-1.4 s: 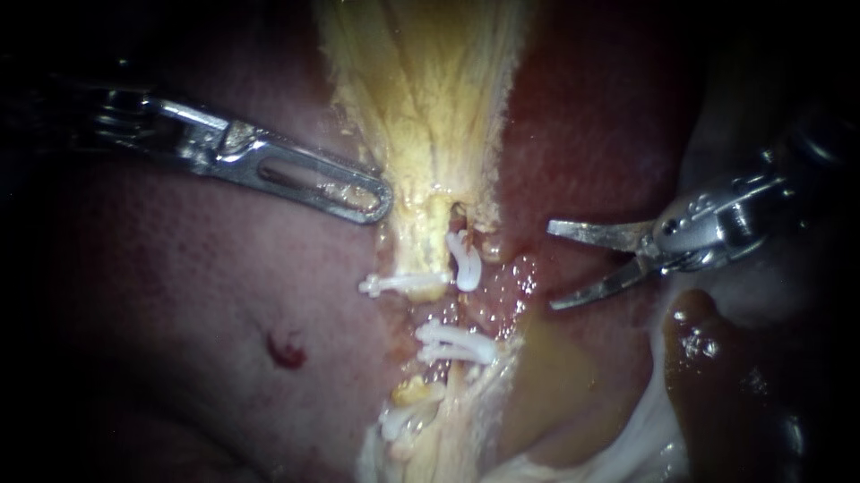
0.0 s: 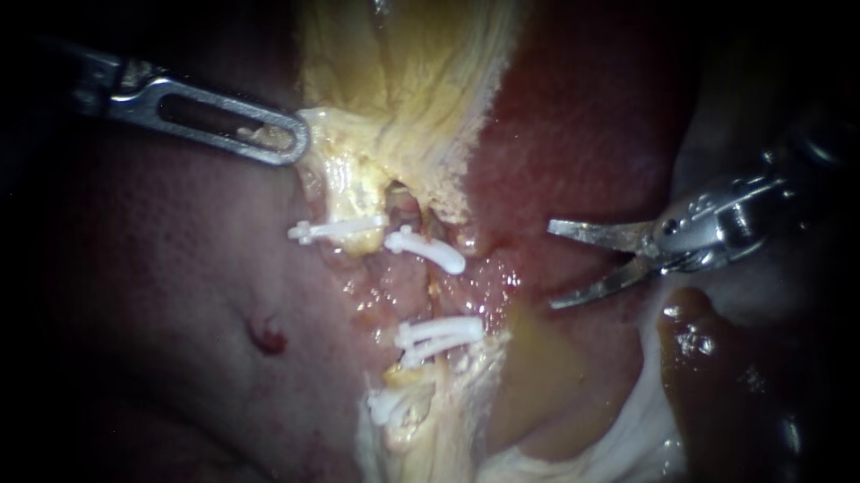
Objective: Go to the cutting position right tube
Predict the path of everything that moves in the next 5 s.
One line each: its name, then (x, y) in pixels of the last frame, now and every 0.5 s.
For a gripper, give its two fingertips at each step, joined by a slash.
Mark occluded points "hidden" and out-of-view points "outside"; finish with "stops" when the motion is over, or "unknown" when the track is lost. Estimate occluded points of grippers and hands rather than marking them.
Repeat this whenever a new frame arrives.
pair of white clips: (439, 338) (439, 339) (439, 340) (439, 341) (439, 341) (439, 341) (439, 342) (429, 349) (427, 350) (428, 352) (433, 357)
right gripper: (548, 225)/(551, 303) (519, 238)/(515, 314) (490, 258)/(483, 330) (463, 268)/(455, 335) (434, 276)/(426, 340) (414, 275)/(411, 342) (388, 275)/(398, 339) (375, 298)/(392, 368) (355, 292)/(374, 358) (348, 290)/(363, 356) (345, 295)/(363, 364)

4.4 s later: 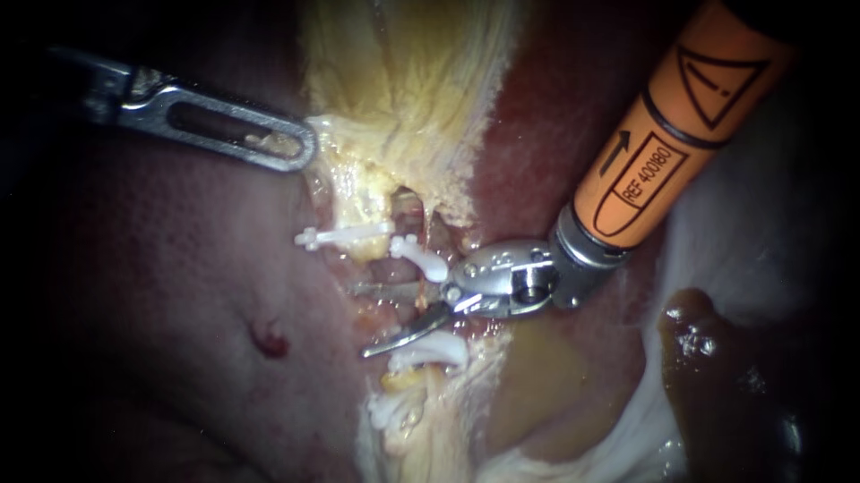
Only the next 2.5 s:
thin reddish tube: (422, 279) (425, 284) (430, 287) (431, 287) (446, 242) (463, 186)
white clip: (419, 258) (420, 262) (425, 266) (427, 268) (446, 231) (469, 184)
pair of white clips: (427, 352) (432, 356) (437, 360) (439, 361) (444, 375) (450, 393)
right gripper: (348, 288)/(363, 354) (346, 294)/(363, 362) (346, 297)/(367, 370) (348, 298)/(368, 372) (355, 319)/(367, 368) (363, 346)/(366, 363)

